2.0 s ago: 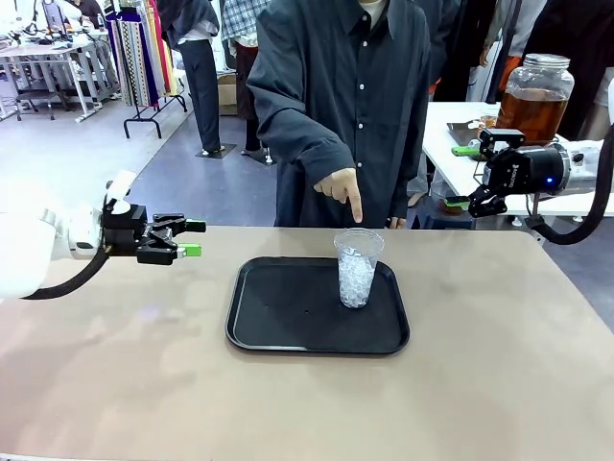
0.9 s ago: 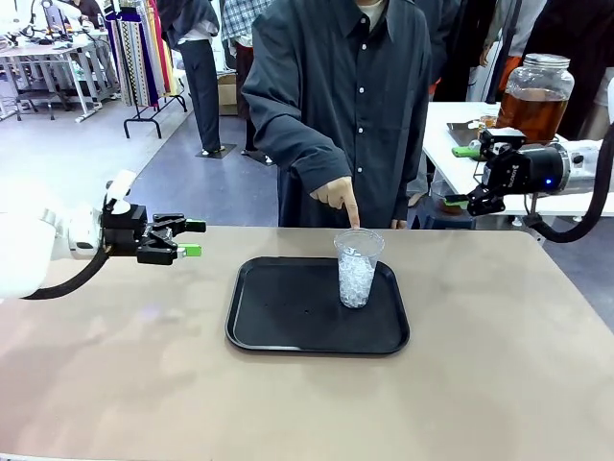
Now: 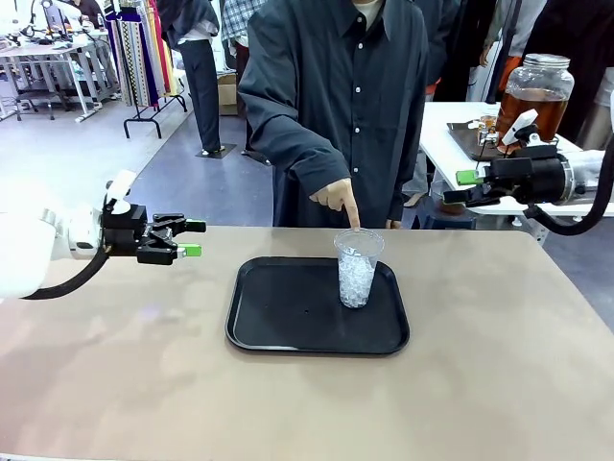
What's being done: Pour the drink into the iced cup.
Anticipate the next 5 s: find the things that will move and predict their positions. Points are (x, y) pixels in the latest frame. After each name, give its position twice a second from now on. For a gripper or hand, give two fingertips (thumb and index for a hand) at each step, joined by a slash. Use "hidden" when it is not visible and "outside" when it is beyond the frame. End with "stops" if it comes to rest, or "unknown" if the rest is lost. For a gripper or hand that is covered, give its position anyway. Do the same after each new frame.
hand on the left: (344, 204)/(357, 230) (357, 206)/(356, 229) (350, 204)/(355, 228) (343, 202)/(353, 228) (342, 201)/(354, 227) (342, 201)/(353, 225) (342, 195)/(354, 213) (306, 196)/(302, 204) (277, 228)/(271, 236) outside outside
robot's right gripper: (444, 198)/(457, 177) (441, 195)/(454, 186) (428, 216)/(438, 235) (419, 229)/(426, 254) (419, 228)/(426, 253) (399, 246)/(406, 271) (382, 253)/(386, 279) (372, 256)/(376, 282) (363, 259)/(367, 286) (353, 255)/(355, 281) (348, 252)/(348, 277)

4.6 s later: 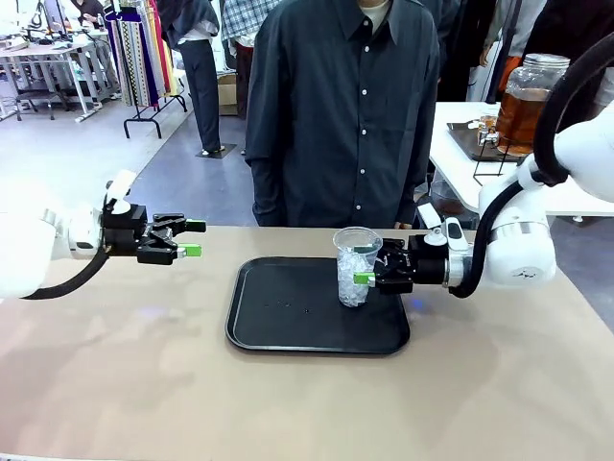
clear plastic cup with ice: (356, 266) (354, 266) (353, 267) (351, 267) (358, 229) (365, 191) (370, 172) (370, 178) stops
hand on the left: outside outside outside outside outside outside (300, 222)/(292, 233) (332, 178)/(324, 190) (353, 126)/(345, 135) (362, 132)/(361, 139) (370, 139)/(376, 143)
robot's right gripper: (353, 253)/(353, 278) (347, 253)/(346, 278) (344, 255)/(344, 280) (339, 259)/(339, 276) (340, 247)/(342, 263) (354, 182)/(358, 194) (353, 167)/(358, 178) stops

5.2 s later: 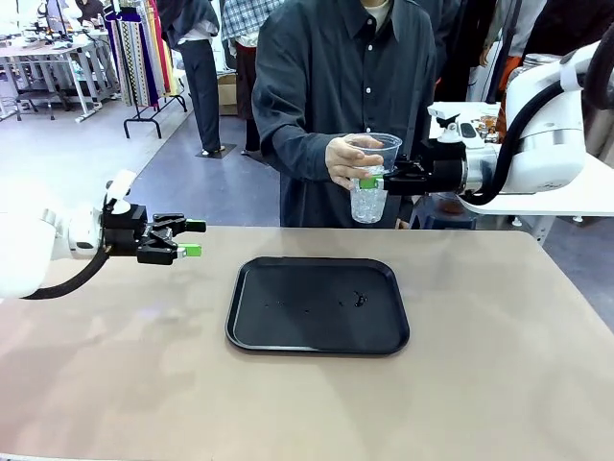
clear plastic cup with ice: (371, 178) (372, 177) (371, 174) (365, 169) (361, 169) (358, 168) (367, 173) (389, 172) (434, 159) (454, 157) (461, 159)
hand on the left: (373, 141)/(383, 145) (375, 141)/(385, 144) (373, 138)/(383, 141) (367, 133)/(376, 136) (364, 133)/(373, 136) (361, 133)/(370, 135) (369, 139)/(377, 142) (392, 142)/(402, 144) (448, 135)/(461, 136) (471, 135)/(485, 135) (480, 129)/(492, 130)
hand on the right: (396, 228)/(403, 234) (395, 227)/(401, 233) (393, 227)/(399, 232) (391, 226)/(397, 232) (390, 226)/(396, 231) (390, 225)/(394, 230) (387, 220)/(391, 225) (386, 213)/(388, 217) outside outside outside
robot's right gripper: (354, 170)/(358, 181) (354, 170)/(358, 180) (372, 171)/(380, 186) (403, 202)/(413, 221) (424, 231)/(433, 257) stops

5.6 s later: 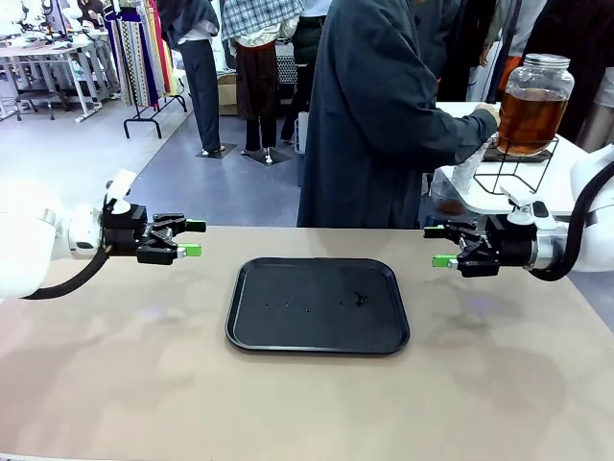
clear plastic cup with ice: (470, 161) (470, 161) (470, 159) (470, 158) (470, 158) (470, 158) (470, 158) (470, 158) (462, 158) (448, 155) (446, 151)
hand on the left: (490, 121)/(499, 123) (494, 123)/(501, 123) (497, 123)/(503, 124) (497, 123)/(504, 124) (497, 124)/(504, 125) (497, 124)/(504, 125) (494, 124)/(501, 124) (489, 124)/(497, 123) (493, 116)/(504, 114) (493, 116)/(506, 114) (477, 134)/(488, 134)

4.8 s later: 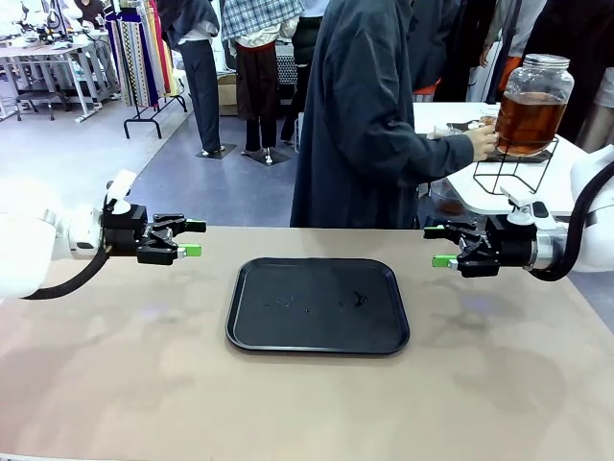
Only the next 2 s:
clear plastic cup with ice: (440, 154) (455, 146) (470, 139) (485, 132) (486, 130)
hand on the left: (485, 129)/(496, 128) (466, 143)/(475, 143) (447, 158)/(454, 158) (428, 172)/(434, 173) (430, 171)/(436, 172)
hand on the right: (428, 137)/(451, 130) (446, 135)/(466, 127) (464, 132)/(480, 125) (482, 130)/(495, 122) (467, 98)/(466, 115)

